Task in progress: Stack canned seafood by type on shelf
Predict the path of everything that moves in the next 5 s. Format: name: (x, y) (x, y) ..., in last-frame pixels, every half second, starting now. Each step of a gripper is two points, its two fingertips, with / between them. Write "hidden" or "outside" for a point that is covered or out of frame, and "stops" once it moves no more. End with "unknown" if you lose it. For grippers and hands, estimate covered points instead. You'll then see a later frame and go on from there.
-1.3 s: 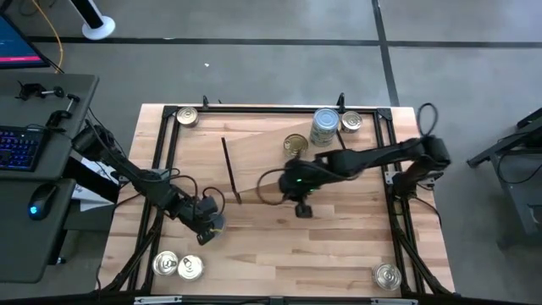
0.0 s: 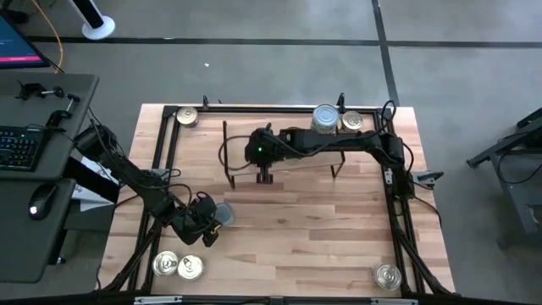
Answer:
pale-labelled can with blue-grey lid: (222, 215) (222, 215) (222, 215) (222, 215) (224, 215) (239, 215) (268, 216) stops
robot's left gripper: (221, 225)/(221, 225) (221, 225)/(221, 225) (221, 223)/(221, 223) (220, 222)/(220, 222) (218, 219)/(218, 219) (234, 218)/(234, 218) (266, 219)/(266, 219) (257, 215)/(257, 215) (259, 215)/(259, 215) (260, 214)/(260, 214) (262, 218)/(262, 218)
robot's right gripper: (252, 161)/(252, 161) (244, 177)/(244, 177) (245, 180)/(245, 180) (246, 160)/(246, 160) (258, 175)/(258, 175) (304, 217)/(304, 217) (310, 228)/(310, 228) (296, 215)/(296, 215) (283, 218)/(283, 218) stops

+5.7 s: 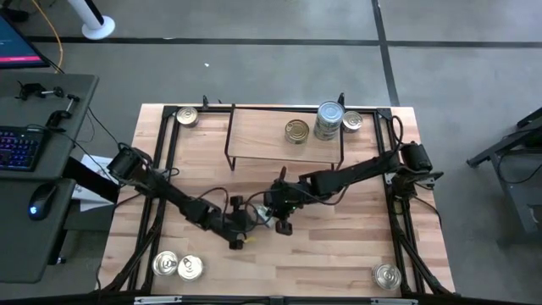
pale-labelled can with blue-grey lid: (263, 217) (262, 208) (258, 202) hidden (268, 204) (290, 207) (328, 154) (339, 112) (333, 107) stops
robot's left gripper: (253, 224)/(253, 224) (228, 219)/(228, 219) (224, 215)/(224, 215) (226, 212)/(226, 212) (229, 208)/(229, 208) (230, 204)/(230, 204) (232, 194)/(232, 194) (233, 193)/(233, 193) (232, 200)/(232, 200) stops
robot's right gripper: (266, 215)/(266, 215) (253, 205)/(253, 199) (253, 202)/(259, 189) (251, 211)/(259, 199) (256, 207)/(257, 201) (308, 222)/(310, 216) (324, 149)/(326, 148) (336, 116)/(337, 118) (333, 106)/(335, 111) stops

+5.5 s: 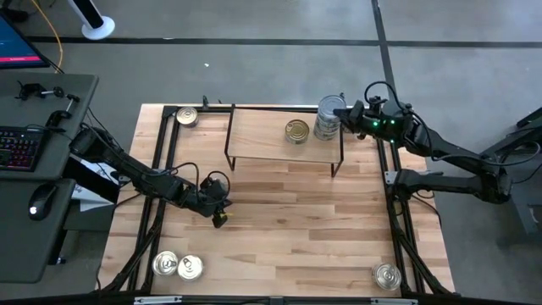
robot's left gripper: (231, 204)/(231, 204) (231, 204)/(231, 204) (231, 204)/(231, 204) (231, 204)/(231, 204) (231, 204)/(231, 204) (231, 204)/(231, 204) (231, 209)/(231, 209) (231, 209)/(231, 209) (236, 210)/(236, 210) (236, 209)/(236, 209) (237, 217)/(237, 217)
robot's right gripper: (333, 111)/(335, 115) (333, 108)/(336, 115) (335, 108)/(340, 114) (327, 108)/(334, 114) (335, 110)/(343, 116) (339, 109)/(347, 114) (339, 108)/(348, 113) (341, 114)/(351, 118) (350, 142)/(361, 141) (371, 165)/(382, 160) (367, 175)/(376, 169)

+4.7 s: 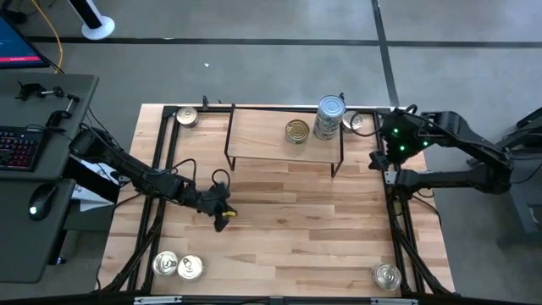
silver can with blue and pink label: (387, 276) (387, 276) (387, 276) (387, 276) (387, 276) (381, 273) (352, 260) (307, 219) (295, 200) (294, 200) (293, 206)
robot's left gripper: (237, 214)/(237, 214) (236, 223)/(236, 223) (234, 232)/(234, 232) (237, 229)/(237, 229) (240, 224)/(240, 224) (246, 215)/(246, 215) (251, 199)/(251, 199) (265, 193)/(265, 193) (280, 198)/(280, 198) (294, 200)/(294, 200) (291, 217)/(291, 217)
robot's right gripper: (370, 168)/(380, 164) (366, 181)/(373, 174) (358, 201)/(358, 200) (364, 251)/(364, 251) (389, 274)/(389, 274) (389, 275)/(389, 275) (363, 267)/(363, 267) (304, 217)/(304, 217) (304, 212)/(304, 212) (322, 221)/(322, 221) (316, 221)/(316, 221)

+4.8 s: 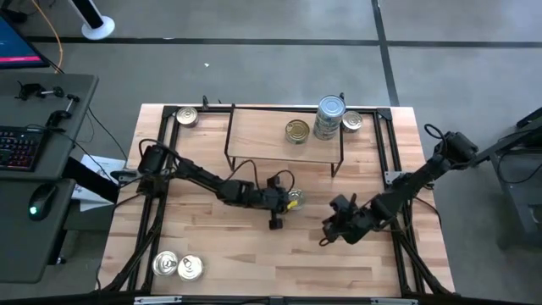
silver can with blue and pink label: (294, 200) (291, 215) (290, 218) (290, 218) (290, 218) (291, 218) (286, 222) (278, 227) (269, 231) stops
robot's left gripper: (292, 206)/(292, 206) (293, 228)/(293, 228) (285, 212)/(285, 212) (283, 214)/(283, 214) (282, 214)/(282, 214) (283, 214)/(283, 214) (280, 220)/(280, 220) (275, 219)/(275, 219) (265, 209)/(265, 209) (250, 192)/(250, 192) (243, 192)/(243, 192)
robot's right gripper: (323, 222)/(323, 222) (311, 222)/(311, 222) (316, 229)/(316, 229) (315, 216)/(315, 216) (305, 219)/(305, 219) (302, 217)/(302, 217) (298, 218)/(298, 218) (287, 224)/(287, 224) (278, 221)/(278, 221) (276, 217)/(275, 211) (283, 227)/(273, 211)

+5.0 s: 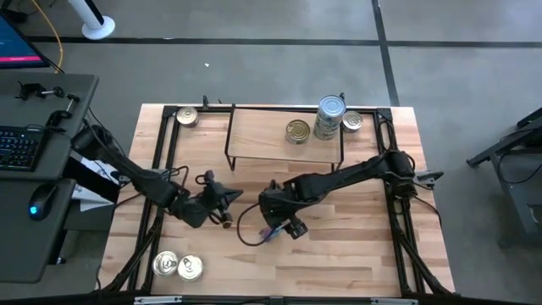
silver can with blue and pink label: (269, 231) (269, 231) hidden hidden (269, 166) (269, 146) (270, 137) (273, 130) stops
robot's left gripper: (243, 192)/(243, 192) (243, 181)/(243, 181) (245, 182)/(245, 182) (239, 163)/(239, 163) (232, 142)/(232, 142) (239, 153)/(239, 153) (239, 153)/(239, 153) (239, 154)/(239, 154) (240, 155)/(240, 155) (233, 142)/(233, 142) (222, 136)/(222, 136)
robot's right gripper: (283, 227)/(273, 211) (279, 234)/(268, 218) (280, 237)/(270, 222) (283, 227)/(277, 219) (279, 181)/(278, 170) (274, 146)/(274, 137) (277, 142)/(277, 129) (282, 181)/(280, 167) (324, 212)/(325, 200) (348, 189)/(357, 183) (363, 142)/(374, 143)

